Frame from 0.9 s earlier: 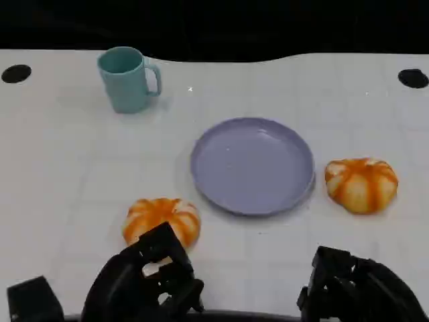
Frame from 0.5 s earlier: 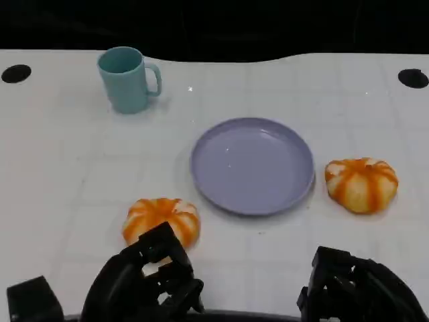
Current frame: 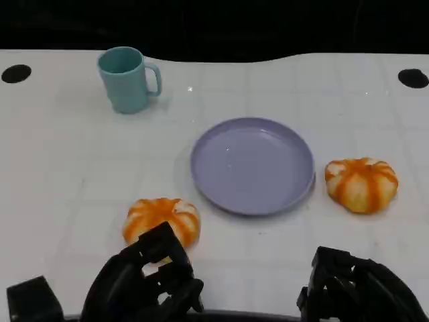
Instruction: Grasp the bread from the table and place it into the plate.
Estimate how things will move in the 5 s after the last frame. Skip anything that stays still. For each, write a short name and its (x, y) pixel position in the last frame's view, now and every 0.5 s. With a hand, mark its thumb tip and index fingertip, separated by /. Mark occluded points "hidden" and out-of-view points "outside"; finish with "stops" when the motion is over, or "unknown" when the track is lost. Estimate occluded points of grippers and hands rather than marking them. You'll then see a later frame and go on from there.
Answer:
orange-striped bread roll: (162, 229) (162, 229) (162, 229) (162, 229) (162, 229) (162, 229) (162, 229) (162, 229) (163, 223) (160, 215) (160, 196)
left robot hand: (202, 311)/(189, 281) (200, 310)/(188, 280) (198, 306)/(184, 282) (204, 285)/(200, 241) (187, 274)/(195, 199) (177, 266)/(191, 182) (175, 262)/(188, 186) (167, 262)/(181, 205) (175, 252)/(181, 203) (176, 243)/(182, 201) (176, 225)/(181, 185)
right robot hand: (305, 320)/(320, 300) (304, 320)/(319, 301) (300, 321)/(314, 302) (296, 320)/(309, 301) (294, 319)/(308, 299) (294, 319)/(308, 299) (295, 319)/(309, 299) (297, 320)/(311, 300) stops

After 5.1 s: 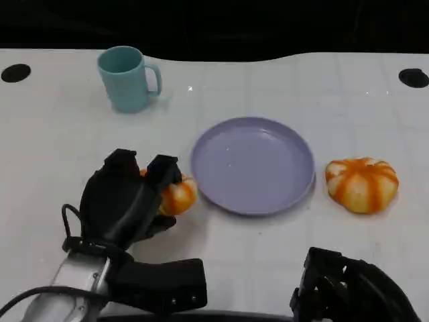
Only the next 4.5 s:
orange-striped bread roll: (160, 191) (171, 150) (208, 139) (241, 142) (245, 162) (242, 176) stops
left robot hand: (176, 221)/(180, 180) (182, 180)/(188, 140) (218, 168)/(227, 127) (246, 171)/(260, 131) (247, 181)/(266, 129) (244, 184)/(262, 118) (238, 193)/(252, 135) (229, 214)/(228, 177) (217, 250)/(206, 221) (206, 290)/(192, 254)
right robot hand: (298, 321)/(312, 302) (290, 321)/(304, 306) (286, 321)/(300, 307) (285, 321)/(299, 308) (285, 321)/(299, 308) (286, 321)/(300, 308) (288, 321)/(302, 308) (288, 321)/(302, 306) (291, 321)/(304, 302) (295, 318)/(309, 299)

